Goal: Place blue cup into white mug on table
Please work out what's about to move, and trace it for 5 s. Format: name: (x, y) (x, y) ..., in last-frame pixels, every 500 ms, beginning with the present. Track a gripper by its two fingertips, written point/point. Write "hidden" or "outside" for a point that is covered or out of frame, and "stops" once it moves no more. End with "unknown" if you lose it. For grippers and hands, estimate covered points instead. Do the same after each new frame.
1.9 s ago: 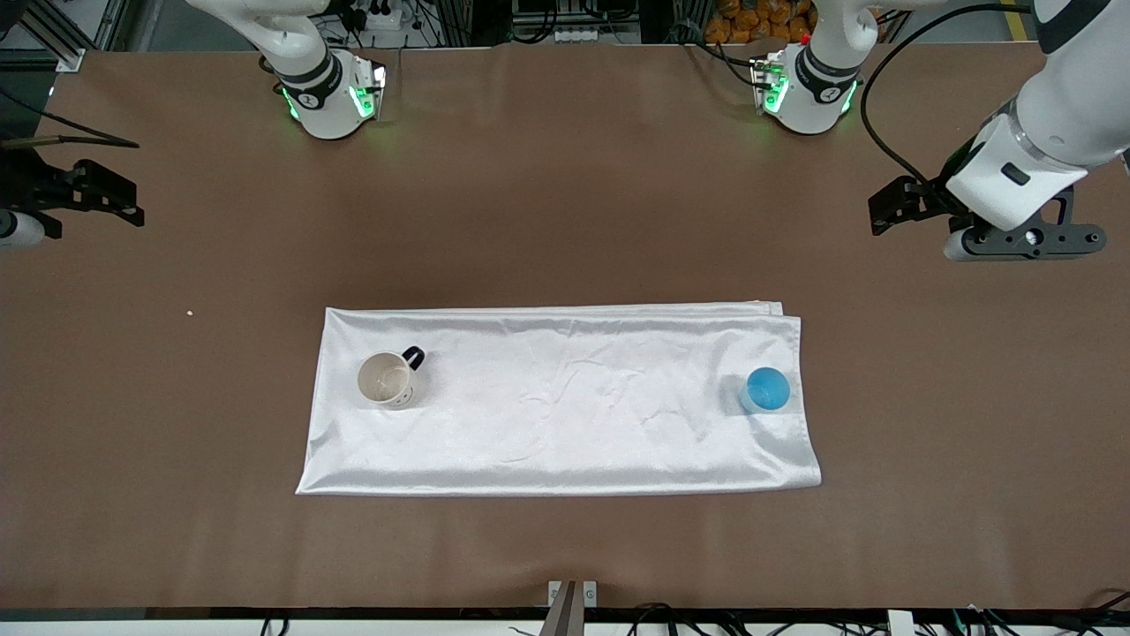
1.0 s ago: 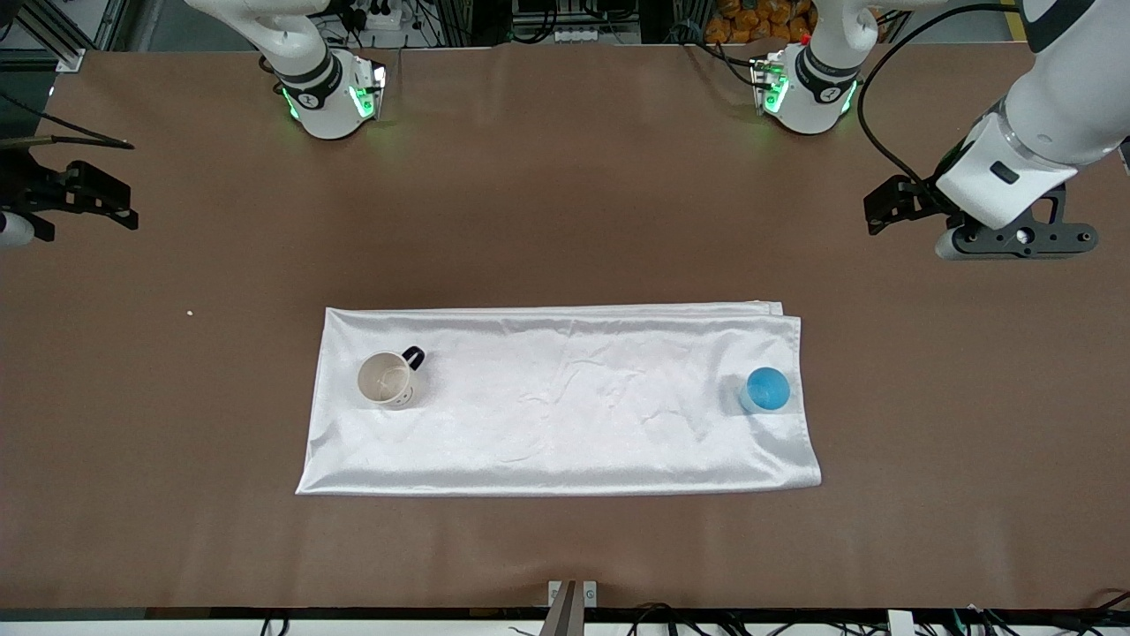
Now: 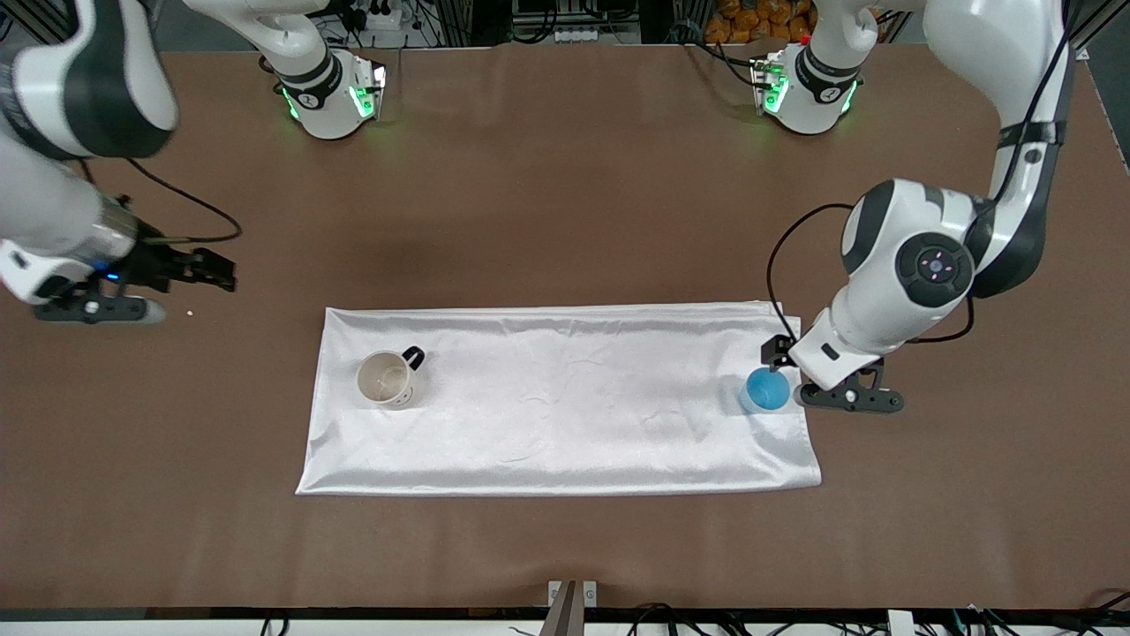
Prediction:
white mug with black handle: (388, 380) (388, 380) (388, 380) (388, 380) (385, 390) (381, 403) (399, 394) (470, 347) (548, 284) (573, 253) (576, 244)
blue cup: (765, 390) (765, 390) hidden hidden hidden hidden hidden (789, 408) (838, 360) (887, 267) (899, 233)
robot's left gripper: (773, 368)/(830, 373) (742, 393)/(794, 399) (726, 393)/(776, 400) (719, 389)/(767, 396) (719, 389)/(766, 394) (734, 394)/(753, 396) (742, 394)/(744, 394) (748, 404)/(751, 404) (800, 359)/(803, 359) (866, 254)/(869, 254) (869, 232)/(872, 232)
robot's right gripper: (172, 286)/(232, 286) (327, 301)/(378, 304) (363, 331)/(411, 332) (373, 351)/(419, 351) (366, 371)/(412, 371) (380, 378)/(395, 378) (398, 375)/(402, 374) (475, 324)/(479, 324) (561, 258)/(565, 258) (578, 229)/(582, 229) (583, 222)/(588, 223)

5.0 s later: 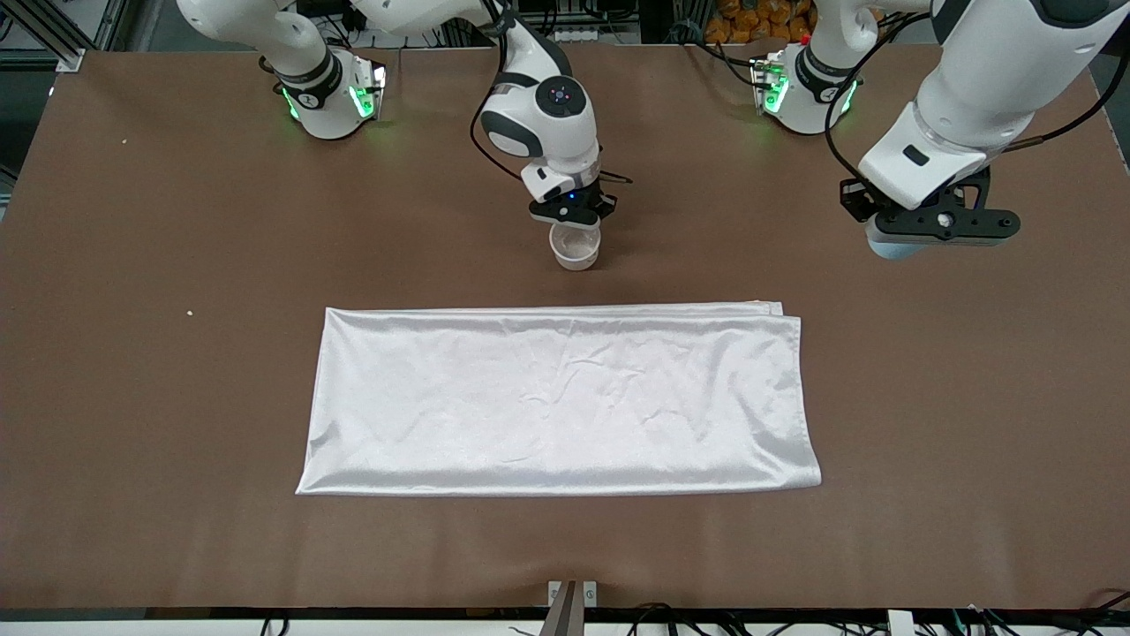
blue cup: (899, 233) (899, 233) (874, 224) (771, 208) (667, 191) (613, 208) (577, 208) (575, 217) (574, 225) (571, 233) (569, 240)
robot's left gripper: (869, 232)/(872, 232) (869, 231)/(873, 231) (844, 222)/(848, 222) (771, 203)/(774, 204) (637, 188)/(640, 188) (588, 207)/(590, 208) (558, 206)/(560, 207) (553, 219)/(555, 220) (555, 222)/(557, 223) (556, 224)/(560, 226) (545, 226)/(578, 240)
robot's right gripper: (583, 222)/(588, 223) (569, 217)/(603, 224) (550, 211)/(595, 225) (442, 298)/(491, 309) (324, 340)/(376, 346) (315, 336)/(362, 338) (301, 299)/(351, 300) (281, 272)/(334, 274) (229, 253)/(288, 253) (151, 250)/(220, 246) (113, 245)/(186, 243)

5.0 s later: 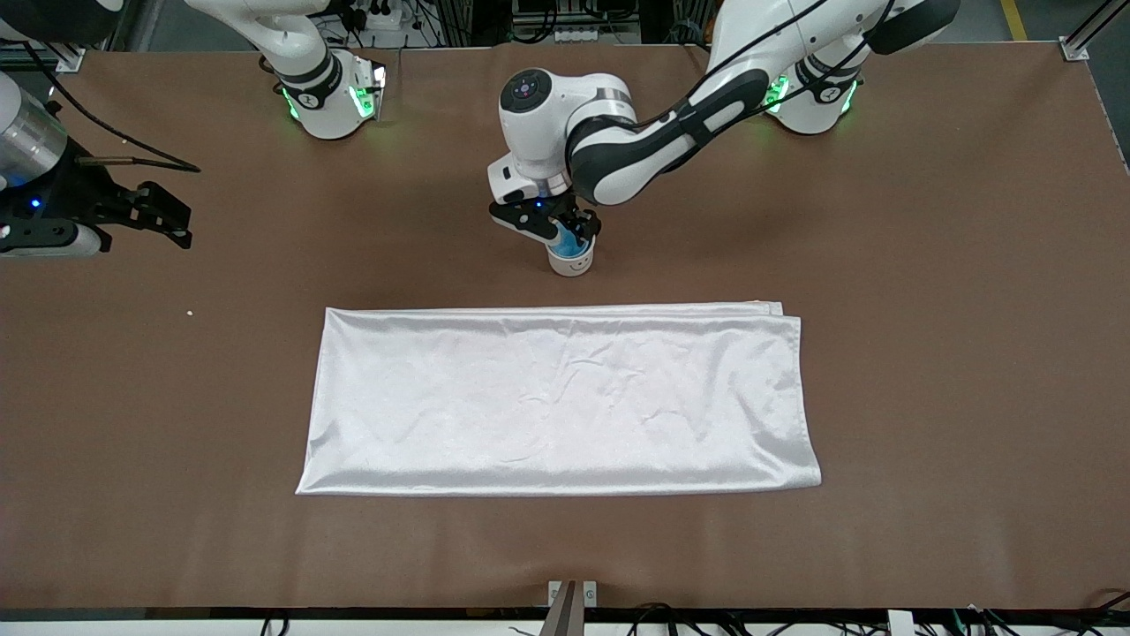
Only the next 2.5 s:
robot's left gripper: (545, 226)/(578, 240) (564, 211)/(616, 221) (676, 196)/(741, 203) (775, 206)/(846, 206) (893, 231)/(967, 232) (893, 237)/(965, 241)

